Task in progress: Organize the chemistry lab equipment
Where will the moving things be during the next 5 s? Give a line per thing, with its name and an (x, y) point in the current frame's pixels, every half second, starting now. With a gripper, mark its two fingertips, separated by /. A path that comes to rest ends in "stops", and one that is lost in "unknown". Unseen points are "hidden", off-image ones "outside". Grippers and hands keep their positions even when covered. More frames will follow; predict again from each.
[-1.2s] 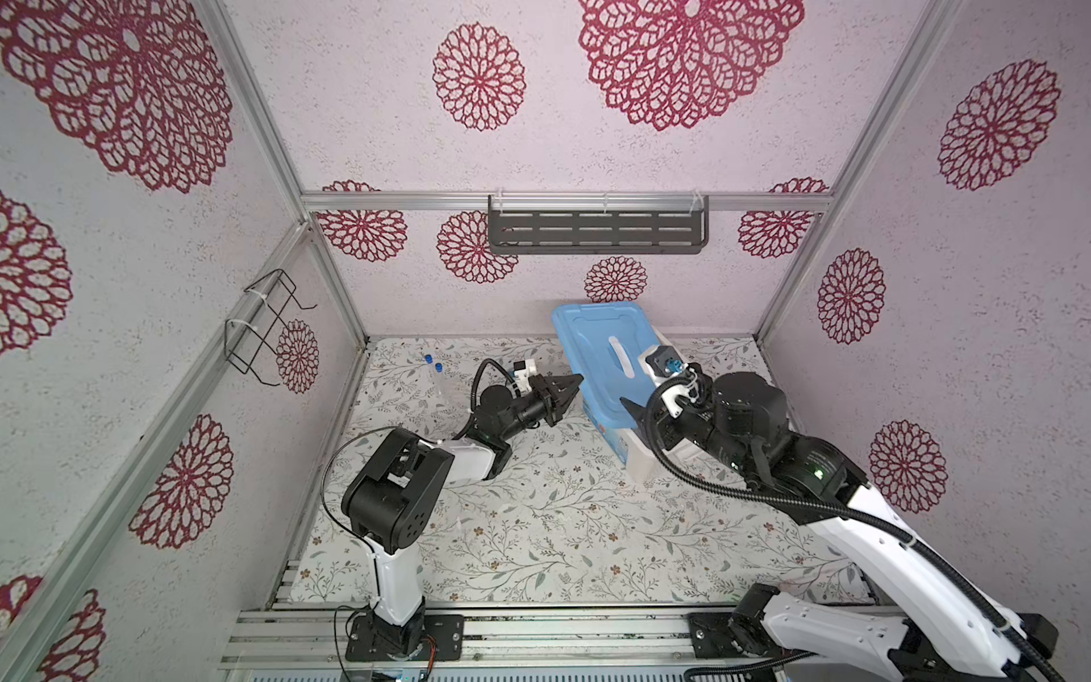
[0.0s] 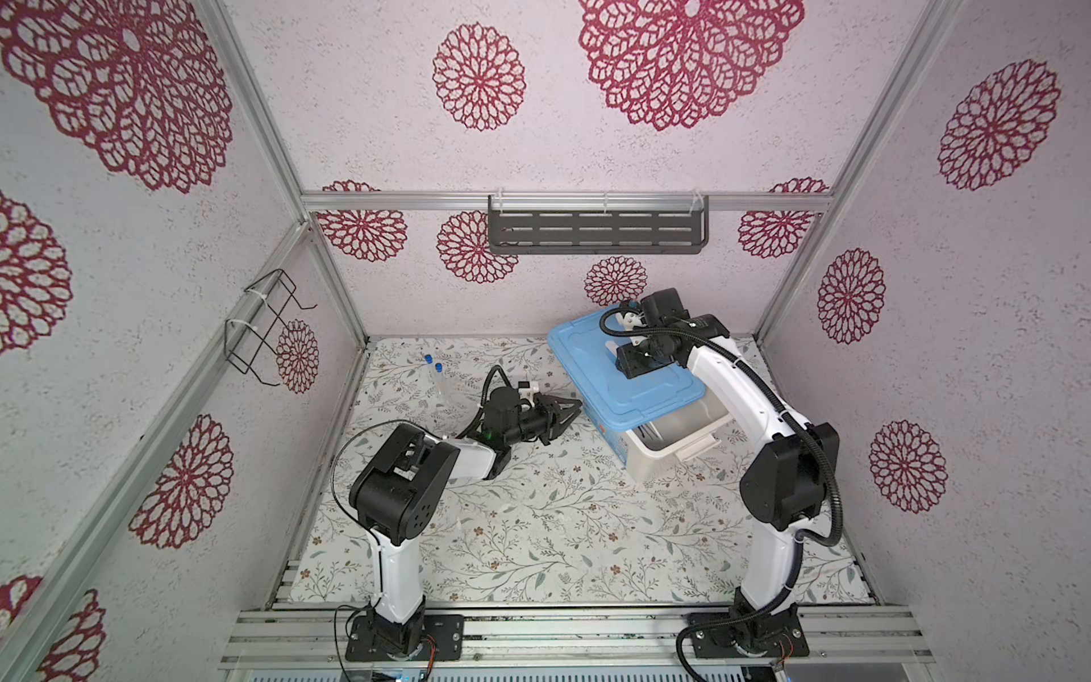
blue lid with white handle: (624, 368) (624, 368) (627, 372) (644, 383) (657, 392) (660, 394) (660, 394) (660, 395) (656, 400) (636, 409) (597, 419)
white storage bin: (656, 416) (656, 416) (656, 416) (656, 416) (656, 416) (656, 416) (656, 416) (656, 416) (652, 419) (634, 426) (595, 435)
robot's left gripper: (579, 409)/(580, 402) (569, 410)/(571, 402) (567, 411)/(569, 403) (566, 410)/(568, 401) (566, 385)/(570, 373) (558, 347)/(571, 337) (560, 358)/(577, 349) (579, 355)/(597, 350) (573, 373)/(589, 369) (551, 413)/(568, 410) (515, 455)/(538, 449)
robot's right gripper: (619, 365)/(637, 359) (617, 362)/(630, 356) (622, 366)/(632, 362) (639, 376)/(648, 372) (658, 388)/(667, 383) (667, 396)/(686, 386) (718, 384)/(753, 393) (732, 408)/(754, 422) (725, 405)/(743, 415) (704, 392)/(722, 399) (646, 381)/(665, 382)

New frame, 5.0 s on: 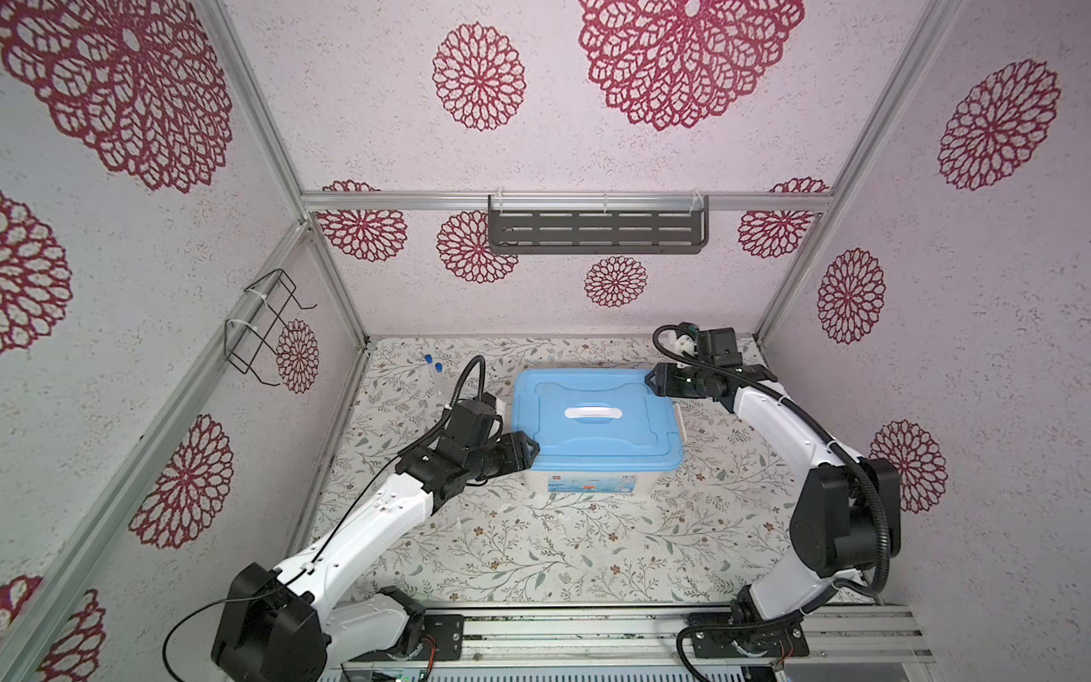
robot's left gripper: (515, 455)/(538, 449) (472, 474)/(508, 453) (483, 442)/(512, 418) (498, 441)/(521, 420) (497, 426)/(518, 414) (499, 416)/(509, 414) (491, 419)/(518, 414) (406, 389)/(451, 369) (380, 431)/(426, 421) (379, 433)/(422, 425) (377, 420)/(418, 412)
robot's right gripper: (646, 381)/(665, 382) (629, 378)/(653, 379) (654, 407)/(682, 416) (643, 416)/(661, 425) (642, 413)/(660, 415) (645, 414)/(664, 413) (640, 417)/(667, 412) (680, 377)/(731, 375) (712, 432)/(760, 439) (687, 442)/(730, 443) (701, 437)/(744, 439)

